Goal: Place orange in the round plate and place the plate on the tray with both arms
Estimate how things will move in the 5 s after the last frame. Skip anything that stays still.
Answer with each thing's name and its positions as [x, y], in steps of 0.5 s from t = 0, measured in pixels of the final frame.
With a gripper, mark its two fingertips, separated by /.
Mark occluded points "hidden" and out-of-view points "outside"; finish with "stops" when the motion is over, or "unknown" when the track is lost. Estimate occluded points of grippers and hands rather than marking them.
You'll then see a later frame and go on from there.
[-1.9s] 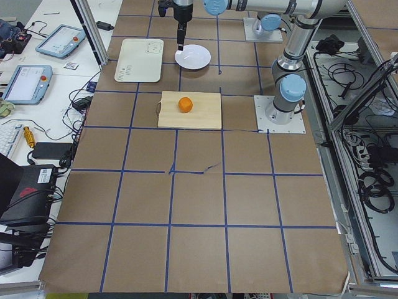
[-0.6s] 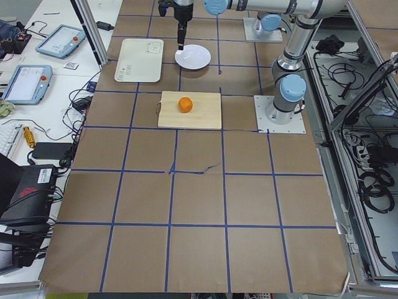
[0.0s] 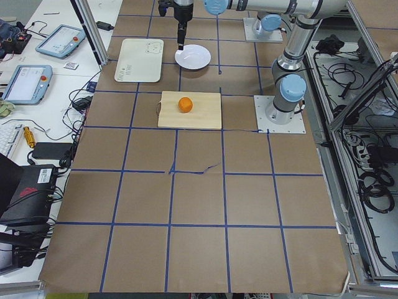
robot's left gripper: [182, 51]/[183, 40] [182, 51]/[183, 40] [182, 51]/[183, 40] [182, 51]/[183, 40] [182, 50]/[182, 38] [182, 50]/[183, 38] [182, 51]/[182, 39] [181, 54]/[182, 42] [182, 57]/[182, 45] [180, 72]/[179, 59] [181, 100]/[177, 87]

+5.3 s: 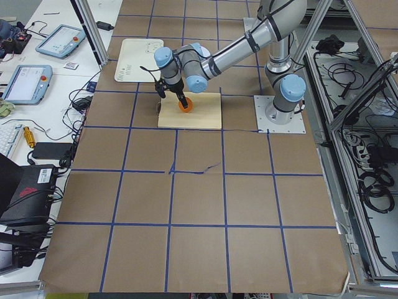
orange: [185, 105] [182, 100] [179, 95] [183, 83] [190, 67] [196, 52] stops
robot's left gripper: [186, 107]/[180, 96] [189, 111]/[184, 101] [183, 107]/[179, 98] [183, 83]/[182, 74] [193, 62]/[193, 53] [197, 58]/[196, 49] [191, 55]/[190, 43] [186, 40]/[184, 27] [189, 38]/[188, 26] [183, 44]/[184, 31] [183, 45]/[183, 32]
robot's right gripper: outside outside outside outside outside outside outside [182, 26]/[183, 22] [185, 45]/[187, 42] [188, 51]/[190, 48] [190, 54]/[193, 51]

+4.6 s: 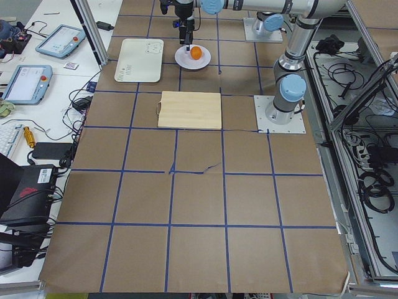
orange: [196, 53] [196, 53] [195, 53] [188, 52] [174, 51] [161, 52] [148, 52] [140, 52] stops
white round plate: [193, 57] [192, 57] [192, 57] [188, 55] [179, 49] [164, 49] [149, 49] [140, 49] [142, 50] stops
robot's right gripper: [189, 52]/[191, 49] [190, 54]/[193, 52] [191, 55]/[192, 54] [190, 52]/[191, 51] [182, 44]/[183, 44] [160, 38]/[160, 38] [145, 40]/[145, 40] [146, 46]/[147, 46] [148, 46]/[149, 45] [146, 32]/[149, 28] [154, 11]/[155, 2]

